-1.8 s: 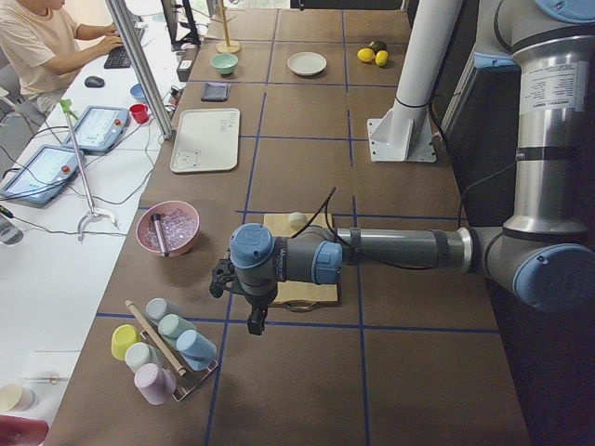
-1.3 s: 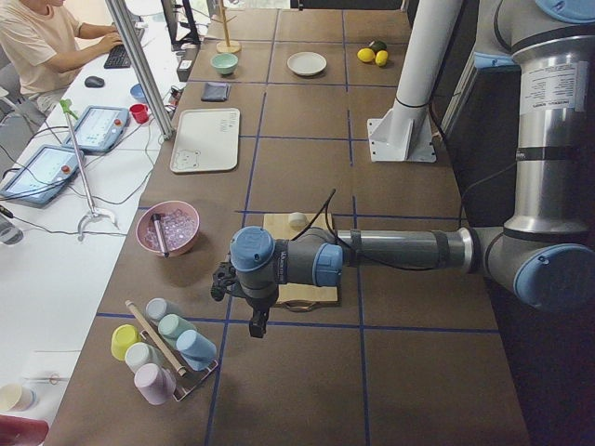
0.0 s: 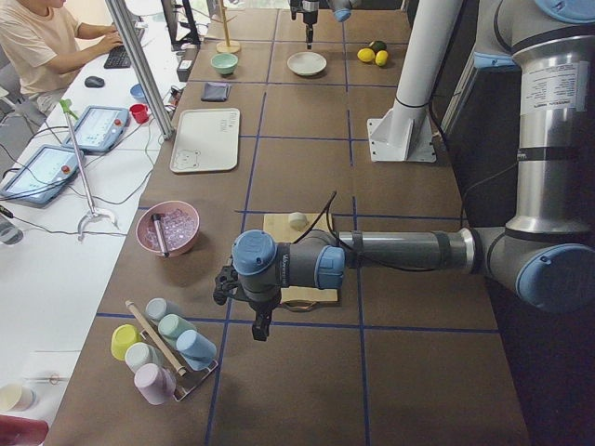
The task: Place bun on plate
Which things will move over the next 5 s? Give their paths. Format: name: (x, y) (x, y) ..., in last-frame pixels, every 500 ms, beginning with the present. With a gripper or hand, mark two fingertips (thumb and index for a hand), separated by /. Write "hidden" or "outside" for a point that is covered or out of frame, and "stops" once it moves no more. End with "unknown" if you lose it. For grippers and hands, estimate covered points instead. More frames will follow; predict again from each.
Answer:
cream round plate: (307, 63) (308, 64) (309, 65) (310, 66) (305, 88) (301, 111) (297, 132) stops
robot's left gripper: (265, 334)/(273, 301) (268, 336)/(275, 303) (269, 337)/(276, 304) (269, 337)/(276, 304) (269, 336)/(276, 303) (271, 337)/(278, 304) (272, 338)/(279, 305) (271, 338)/(278, 304) (265, 333)/(273, 300) (256, 327)/(266, 294) (252, 324)/(262, 292)
robot's right gripper: (311, 50)/(309, 44) (312, 56)/(311, 51) (312, 57)/(311, 55) (309, 56)/(309, 56) (296, 68)/(296, 68) (293, 101)/(293, 101) (299, 120)/(299, 119) (298, 123)/(298, 118) (278, 93)/(280, 84) (263, 46)/(261, 36) (281, 14)/(276, 5)

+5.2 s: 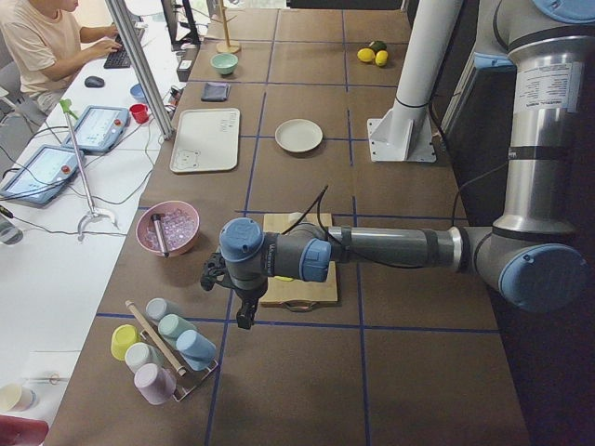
small white bun: (297, 219) (297, 219) (297, 219) (297, 219) (296, 217) (294, 195) (294, 174) (298, 156) (302, 137) stops
hand on the left: (113, 44)/(121, 46) (113, 44)/(121, 47) (113, 45)/(121, 48) (106, 56)/(115, 59) (95, 77)/(103, 80) stops
hand on the right: (115, 36)/(122, 33) (115, 36)/(121, 33) (115, 36)/(121, 33) (114, 35)/(120, 33) (112, 35)/(119, 33) (112, 36)/(119, 33) (104, 33)/(109, 29) (84, 24)/(84, 20) (65, 15)/(59, 10) (63, 13)/(56, 9) (69, 16)/(64, 11)
robot's left gripper: (251, 323)/(261, 291) (248, 272)/(257, 245) (274, 227)/(278, 204) (288, 231)/(291, 210) (293, 230)/(295, 218) (293, 215)/(295, 207) (284, 171)/(285, 164) (288, 138)/(288, 131) (299, 138)/(299, 132) (298, 140)/(298, 128) (283, 151)/(287, 135)
robot's right gripper: (289, 8)/outside (299, 5)/outside stops

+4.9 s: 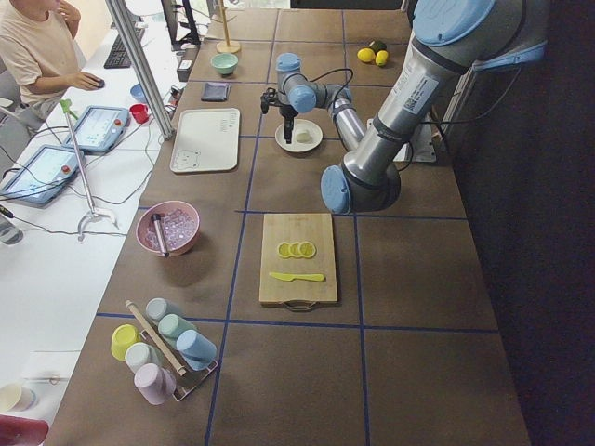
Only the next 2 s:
hand on the right: (62, 13)/(56, 8) (92, 26)/(93, 20) (112, 36)/(118, 29) stops
robot's left gripper: (289, 144)/(291, 129) (253, 193)/(265, 175) (241, 277)/(255, 250) (272, 339)/(280, 305) (271, 348)/(278, 312)

